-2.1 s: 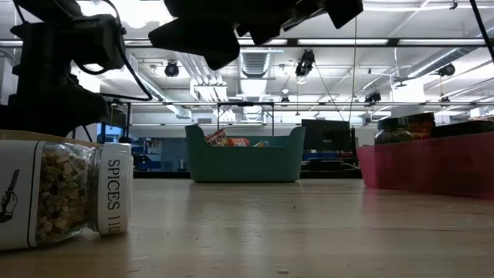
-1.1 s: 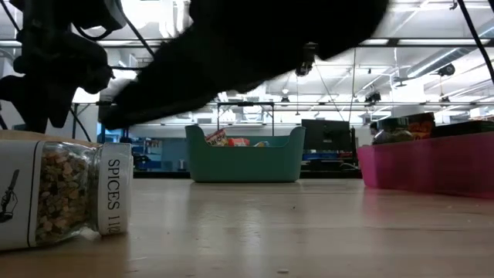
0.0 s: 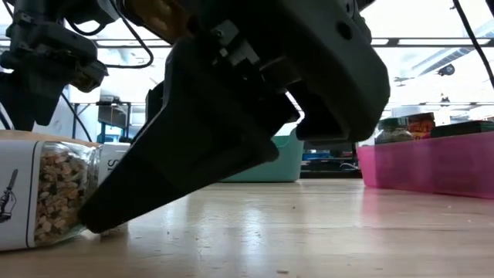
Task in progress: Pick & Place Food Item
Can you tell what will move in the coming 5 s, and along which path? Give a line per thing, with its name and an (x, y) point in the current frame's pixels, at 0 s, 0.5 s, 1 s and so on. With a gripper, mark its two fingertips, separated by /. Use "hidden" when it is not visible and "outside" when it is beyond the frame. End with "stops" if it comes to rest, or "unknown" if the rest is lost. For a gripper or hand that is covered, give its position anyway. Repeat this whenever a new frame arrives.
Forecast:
glass spice jar with white label: (54, 195) (56, 178) (180, 117) (304, 57) (410, 34) (458, 38) (473, 57) (492, 81) hidden hidden hidden
robot's left gripper: (23, 136)/(42, 125) (22, 136)/(40, 125) (21, 135)/(39, 124) (21, 134)/(37, 122) (26, 134)/(40, 121) (34, 133)/(45, 119) (35, 133)/(46, 119) stops
robot's right gripper: (98, 212)/(103, 193) (100, 189)/(107, 183) (221, 50)/(210, 71) outside/(329, 25) (447, 1)/(434, 29) outside/(487, 13) outside outside outside outside outside

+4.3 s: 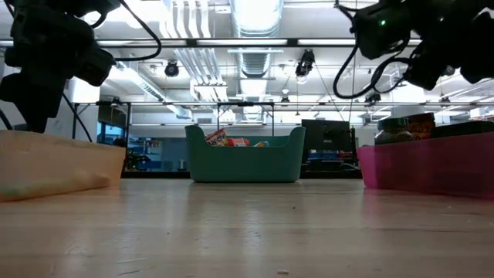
robot's left gripper: (38, 133)/(50, 117) (39, 133)/(49, 117) (39, 133)/(49, 117) (39, 133)/(49, 117) (41, 132)/(51, 116) (41, 132)/(52, 116) (97, 97)/(101, 81) (152, 24)/(152, 23) (122, 6)/(122, 5) (111, 46)/(110, 45) (104, 45)/(103, 44)
robot's right gripper: outside outside outside outside outside (487, 74)/(484, 90) (385, 50)/(387, 56) (312, 7)/(312, 8) outside outside outside

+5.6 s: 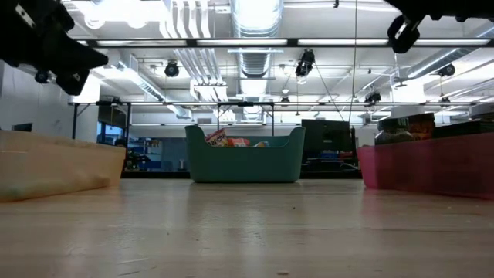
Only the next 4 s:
robot's left gripper: (107, 60)/(107, 59) (101, 75)/(100, 74) (99, 80)/(98, 79) (95, 91)/(94, 90) (84, 116)/(84, 115) stops
robot's right gripper: outside outside outside (405, 8)/(403, 10) (400, 13)/(398, 15) stops

